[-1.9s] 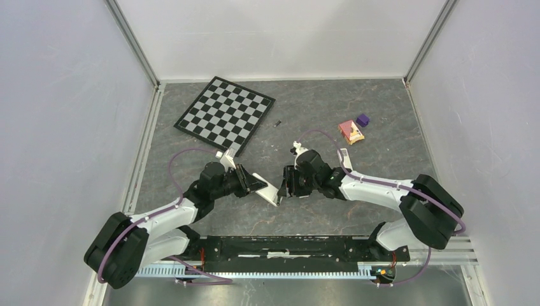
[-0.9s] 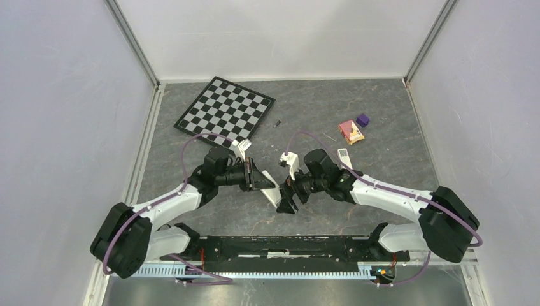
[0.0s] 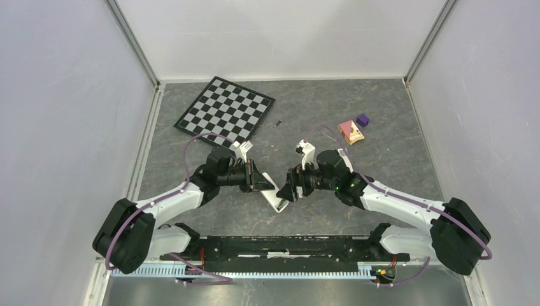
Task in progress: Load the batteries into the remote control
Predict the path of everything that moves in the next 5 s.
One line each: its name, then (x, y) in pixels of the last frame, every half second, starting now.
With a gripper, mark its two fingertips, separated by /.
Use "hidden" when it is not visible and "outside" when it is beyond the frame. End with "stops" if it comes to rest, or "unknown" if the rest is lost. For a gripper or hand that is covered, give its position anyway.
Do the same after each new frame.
white remote control with open battery compartment: (272, 192) (265, 169) (280, 169) hidden (239, 145) (234, 140) (231, 138) (232, 137) (232, 138) (238, 136) (245, 134)
small dark battery: (281, 204) (271, 177) (279, 182) (288, 198) (295, 212) hidden hidden hidden hidden hidden hidden
robot's left gripper: (272, 187)/(274, 187) (262, 165)/(265, 165) (274, 165)/(276, 167) (257, 152)/(261, 153) (239, 141)/(242, 141) (233, 134)/(236, 134) (230, 132)/(233, 131) (230, 132)/(233, 131) (230, 134)/(232, 133) (237, 141)/(239, 139) (247, 134)/(247, 132)
robot's right gripper: (277, 193)/(290, 183) (292, 186)/(306, 184) (294, 182)/(307, 182) (282, 179)/(294, 175) (293, 211)/(300, 197) (301, 222)/(302, 207) (298, 223)/(298, 218) (297, 206)/(297, 206) (293, 175)/(293, 175) (297, 166)/(297, 166) (271, 122)/(271, 122)

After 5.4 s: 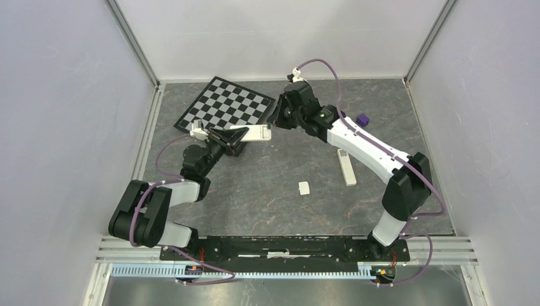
white remote control with open battery compartment: (251, 133) (252, 131) (252, 130) (253, 129) (252, 125) (251, 119) (251, 114) stops
small dark battery: (269, 127) (267, 127) (265, 127) hidden (266, 122) (265, 116) (265, 111) stops
robot's left gripper: (248, 129)/(248, 128) (250, 127)/(250, 125) (249, 126)/(249, 124) (250, 125)/(249, 123) (249, 122)/(248, 120) (248, 117)/(247, 115) (249, 108)/(247, 107) stops
robot's right gripper: (270, 120)/(270, 120) (266, 121)/(266, 121) (266, 121)/(268, 121) (261, 121)/(269, 122) (260, 110)/(279, 113) (273, 98)/(288, 112) (268, 99)/(275, 119) (264, 97)/(270, 116) (266, 99)/(270, 112) (266, 101)/(268, 110) (265, 102)/(267, 109)

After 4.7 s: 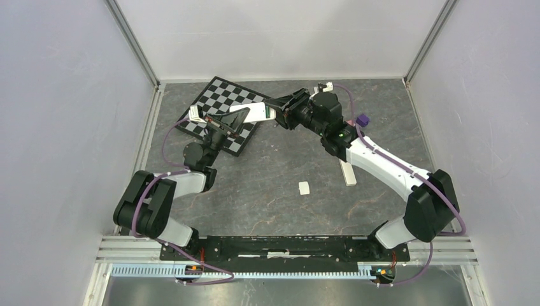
white remote control with open battery compartment: (252, 112) (254, 111) (256, 112) (259, 114) (260, 116) (261, 117) (261, 118) (249, 126) (241, 132) (238, 133) (234, 133)
small dark battery: (267, 112) (269, 110) (270, 110) hidden (274, 116) (275, 117) (275, 118) (263, 126) (255, 133) (251, 135) (248, 136)
robot's left gripper: (250, 109)/(249, 108) (252, 108)/(251, 106) (255, 108)/(254, 107) (256, 109)/(255, 108) (258, 111)/(257, 110) (259, 113)/(258, 111) (259, 114)/(258, 112) (246, 123)/(246, 122) (238, 128)/(239, 126) (232, 129)/(233, 128) (230, 130)/(231, 129)
robot's right gripper: (266, 102)/(268, 110) (266, 102)/(268, 108) (267, 104)/(269, 108) (263, 110)/(272, 122) (272, 106)/(279, 115) (277, 110)/(279, 111) (276, 109)/(289, 115) (305, 82)/(328, 83) (295, 119)/(313, 118) (276, 120)/(290, 122) (275, 120)/(288, 122)

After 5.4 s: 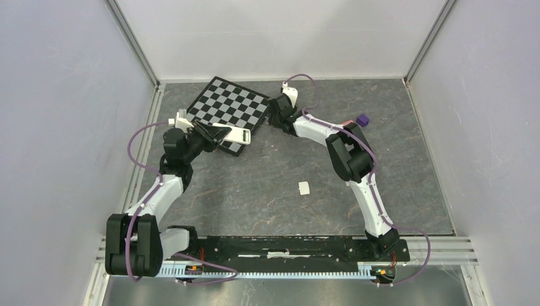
white remote control with open battery compartment: (231, 134) (229, 135) (228, 137) (224, 138) (220, 139) (218, 140) (217, 141) (217, 141) (218, 142) (219, 143) (221, 148)
small dark battery: (245, 136) (243, 138) (241, 140) (236, 140) (232, 141) (230, 143) (229, 143) (229, 143) (230, 145) (230, 147) (231, 152)
small dark battery: hidden hidden (269, 114) (266, 119) (261, 126) (258, 131) hidden hidden hidden (276, 167) (279, 167)
robot's left gripper: (229, 130)/(230, 128) (227, 133)/(228, 131) (225, 133)/(226, 132) (223, 134)/(224, 132) (218, 136)/(219, 134) (214, 138)/(216, 136) (213, 138)/(215, 136) (213, 136)/(214, 134) (212, 136)/(214, 134) (213, 139)/(215, 137) (218, 141)/(219, 139)
robot's right gripper: (272, 119)/(285, 121) (272, 113)/(277, 116) (272, 109)/(272, 109) (268, 114)/(268, 115) (265, 125)/(267, 125) (260, 134)/(269, 129) (260, 131)/(261, 130) (279, 156)/(279, 156) (290, 181)/(293, 171) (278, 157)/(289, 155) (281, 170)/(291, 177)

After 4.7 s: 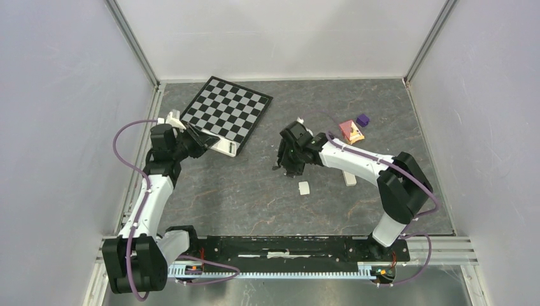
white remote control with open battery compartment: (219, 144) (222, 150) (220, 153) (218, 153) (221, 152) (223, 151) (250, 155) (260, 151) (262, 147) stops
small dark battery: (230, 148) (232, 155) (231, 158) (229, 157) (231, 156) (234, 156) (260, 161) (270, 157) stops
small dark battery: (276, 167) (281, 167) (284, 165) (287, 172) hidden hidden (295, 167) (284, 163) (274, 161) stops
robot's left gripper: (216, 140)/(218, 138) (219, 147)/(220, 145) (217, 150)/(219, 148) (215, 149)/(217, 148) (214, 150)/(216, 149) (220, 147)/(222, 146) (254, 155)/(255, 154) (260, 145)/(261, 143) stops
robot's right gripper: (275, 167)/(287, 172) (282, 170)/(290, 179) (286, 167)/(291, 175) (290, 171)/(292, 175) (290, 171)/(292, 175) (296, 175)/(296, 175) (297, 168)/(297, 168) (280, 160)/(280, 160) (274, 161)/(274, 161) stops

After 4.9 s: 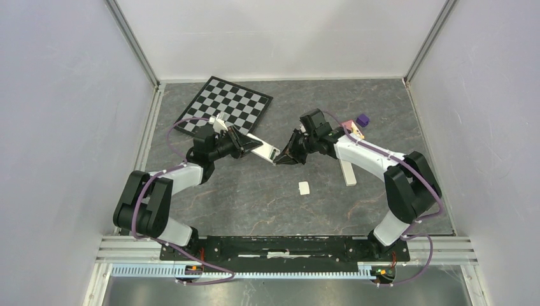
white remote control with open battery compartment: (263, 148) (263, 146) (264, 148) (265, 152) (264, 155) (264, 158) (264, 158) (265, 159) (265, 160) (266, 161) (267, 156)
robot's left gripper: (261, 144)/(262, 143) (261, 142)/(262, 141) (262, 144)/(263, 143) (264, 147)/(265, 145) (267, 153)/(268, 151) (267, 156)/(268, 154) (266, 156)/(267, 154) (267, 156)/(268, 154) (266, 156)/(267, 155) (266, 158)/(267, 156) (268, 152)/(268, 151)
robot's right gripper: (276, 162)/(276, 162) (274, 159)/(276, 160) (271, 155)/(278, 162) (272, 147)/(290, 156) (276, 158)/(290, 151) (270, 172)/(281, 162) (270, 175)/(278, 166) (272, 173)/(277, 168) (268, 177)/(277, 168) (271, 176)/(276, 172) (272, 183)/(276, 178)

